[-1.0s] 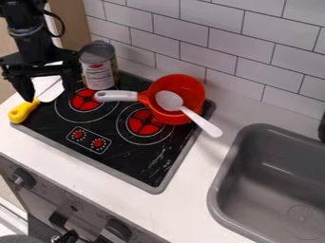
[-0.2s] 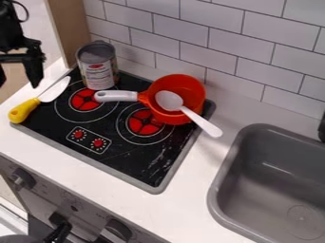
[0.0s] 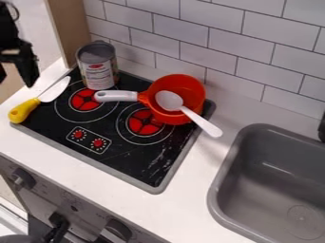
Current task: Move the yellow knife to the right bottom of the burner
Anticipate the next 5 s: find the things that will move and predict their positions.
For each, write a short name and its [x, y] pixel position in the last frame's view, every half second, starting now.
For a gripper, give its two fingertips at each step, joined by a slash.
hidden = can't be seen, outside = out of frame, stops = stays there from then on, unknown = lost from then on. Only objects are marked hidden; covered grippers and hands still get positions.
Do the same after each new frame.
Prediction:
yellow-handled toy knife: [39, 100] [39, 100] [39, 100] [40, 100] [39, 99] [39, 97] [35, 96] [63, 114] [116, 140] [135, 148] [139, 155]
black robot gripper: [0, 85]/[29, 87] [4, 97]/[34, 101] [10, 108]/[41, 113] [15, 110]/[37, 115] [17, 112]/[35, 117] [23, 113]/[41, 112] [26, 119]/[46, 105] [64, 137]/[87, 123] [118, 162]/[137, 147] [137, 170]/[157, 154] [128, 172]/[158, 152]

